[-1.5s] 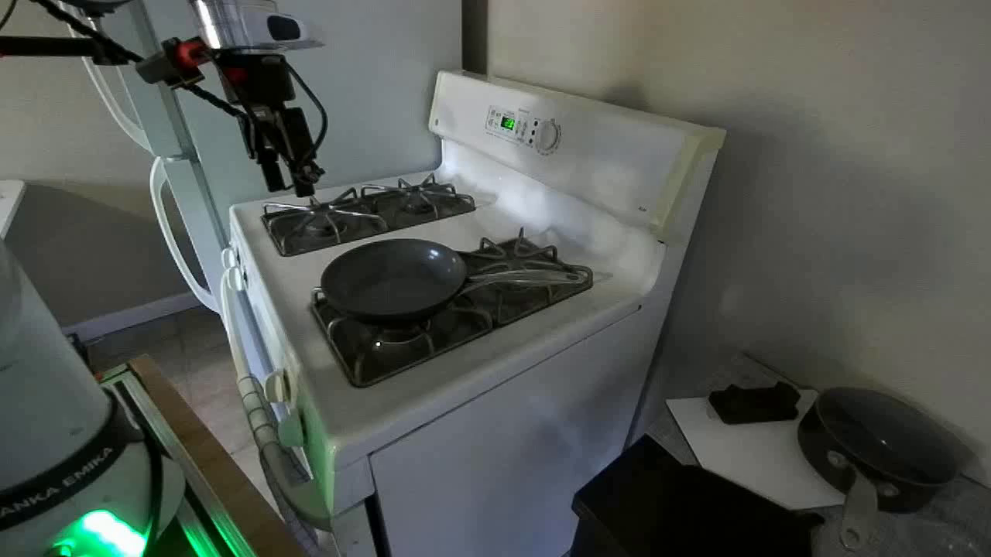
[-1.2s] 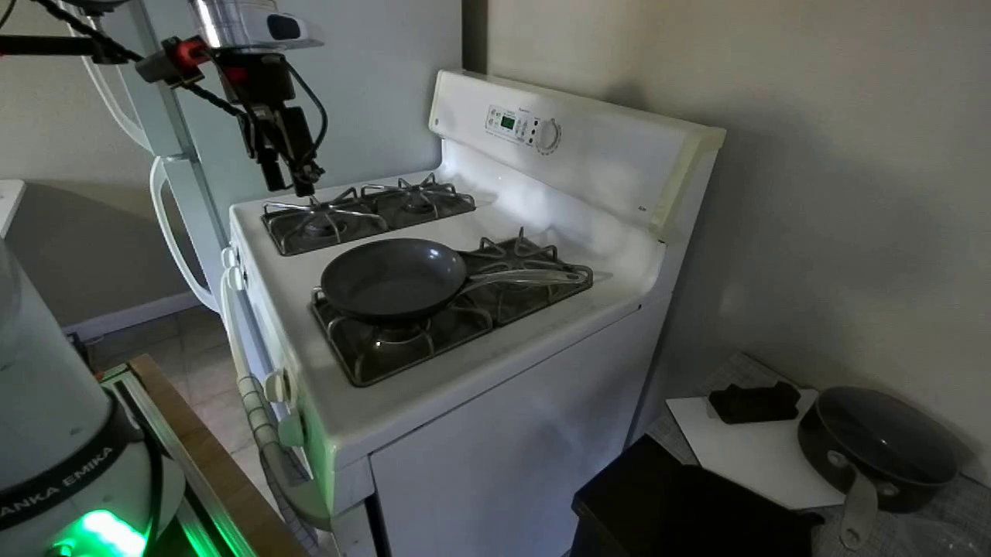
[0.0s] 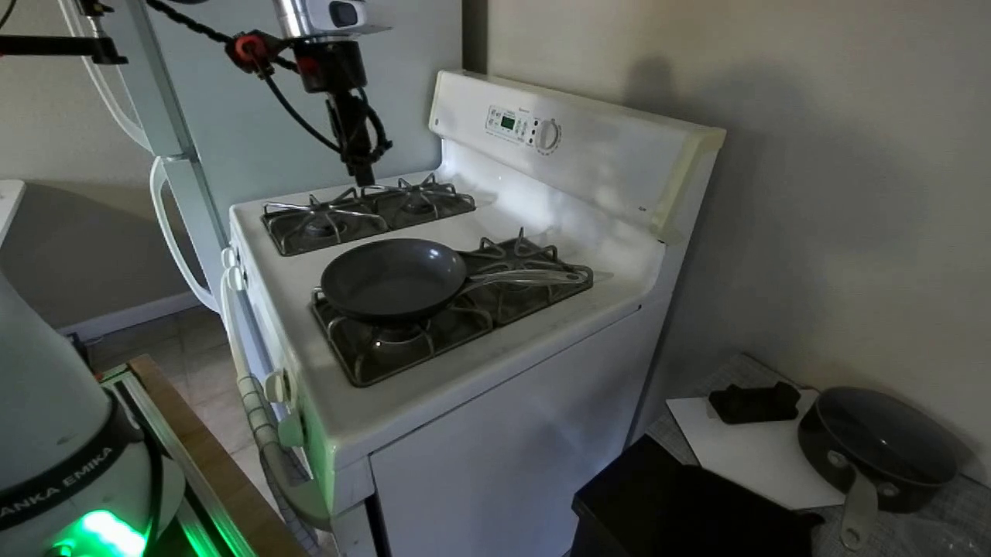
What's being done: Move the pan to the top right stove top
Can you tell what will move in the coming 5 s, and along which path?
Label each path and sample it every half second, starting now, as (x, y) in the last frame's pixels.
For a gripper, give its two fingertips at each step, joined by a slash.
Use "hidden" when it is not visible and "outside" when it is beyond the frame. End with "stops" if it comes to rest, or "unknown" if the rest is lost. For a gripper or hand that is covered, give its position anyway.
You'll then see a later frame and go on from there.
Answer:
gripper: (369, 186)/(360, 177) (431, 205)/(431, 192) (465, 232)/(468, 210) (474, 266)/(480, 243) (474, 288)/(482, 268) (472, 292)/(482, 270) (471, 295)/(480, 275) (473, 298)/(480, 282) (477, 297)/(483, 282) (481, 295)/(485, 284) (472, 290)/(482, 271)

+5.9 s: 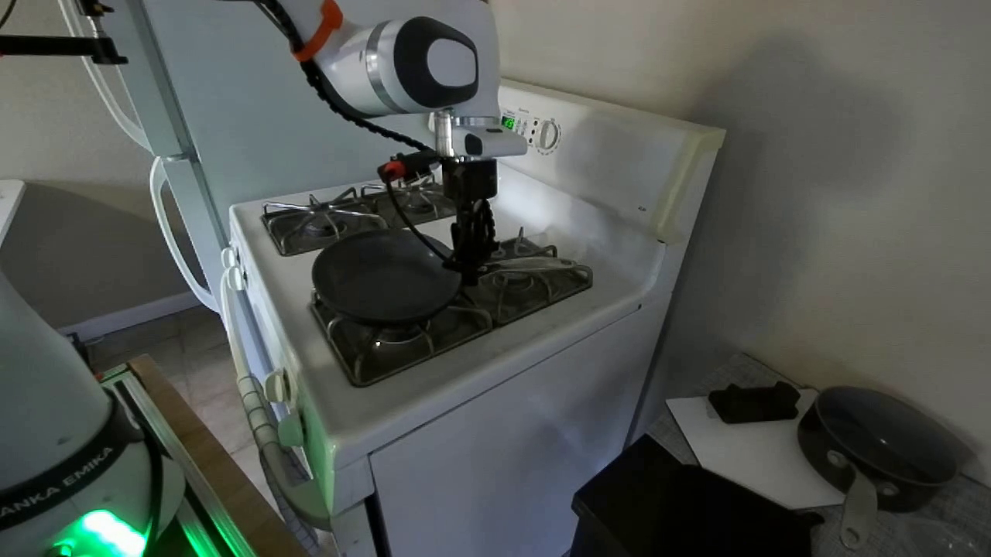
dark frying pan with metal handle: (403, 277) (398, 288) (386, 294) stops
gripper: (474, 285)/(477, 278) (474, 281)/(475, 279) (458, 285)/(465, 273) (464, 273)/(472, 258) (472, 265)/(474, 249) (467, 288)/(467, 265) (470, 298)/(470, 277) (474, 296)/(473, 280) (474, 291)/(473, 263) (478, 282)/(477, 269) (479, 279)/(478, 269)

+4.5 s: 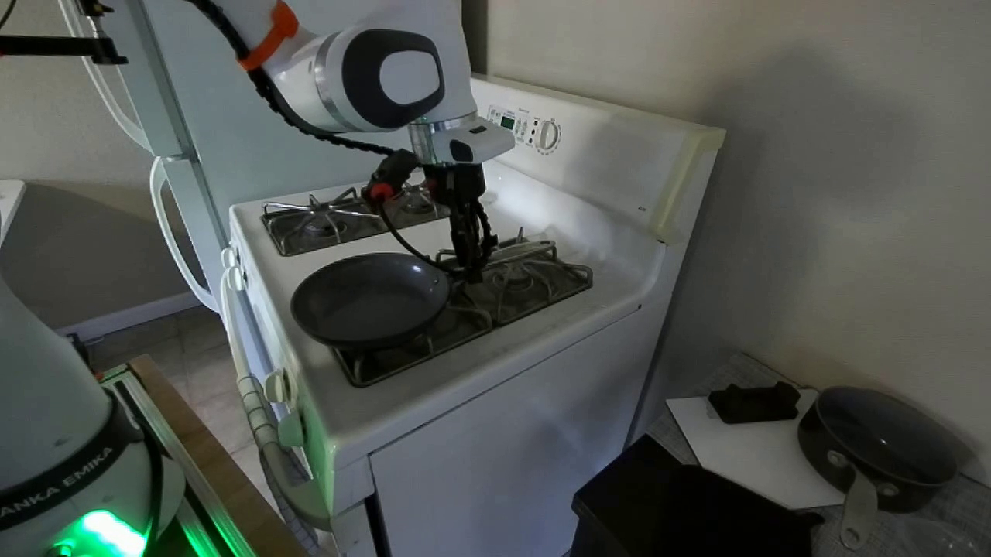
dark frying pan with metal handle: (386, 297) (386, 294) (389, 282) (395, 279) (407, 274) (426, 268) (449, 260) (465, 254) (478, 252) (488, 251) (497, 249)
gripper: (478, 282)/(477, 269) (479, 279)/(478, 270) (480, 277)/(480, 271) (484, 273)/(484, 267) (497, 271)/(496, 265) (515, 266)/(514, 260) (534, 258)/(534, 252) (550, 254)/(550, 248) (562, 251)/(562, 246) (575, 253)/(575, 248) (578, 253)/(579, 247)

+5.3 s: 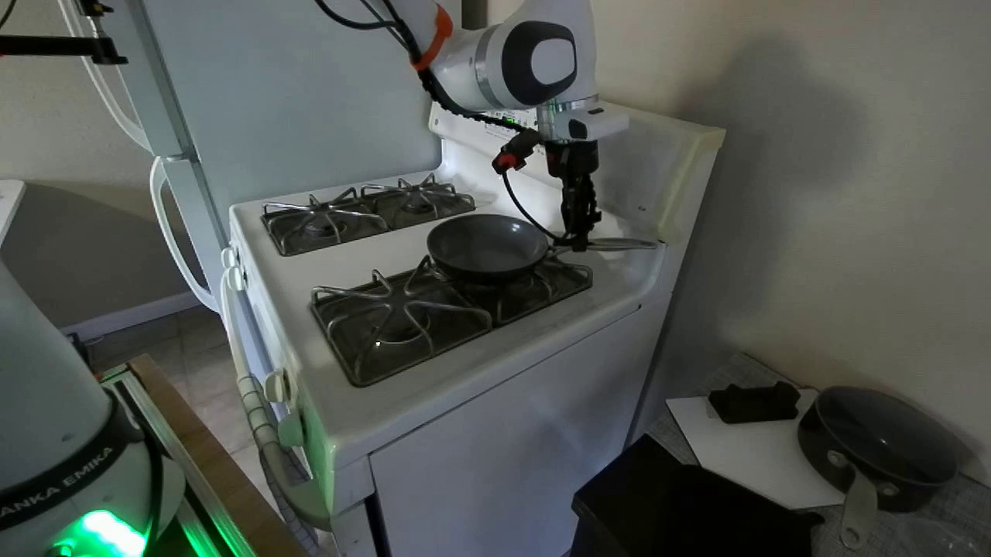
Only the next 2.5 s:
gripper: (582, 251)/(583, 246) (591, 246)/(592, 241) (598, 244)/(598, 238) (590, 223)/(592, 204) (559, 173)/(546, 153) (528, 157)/(499, 141)

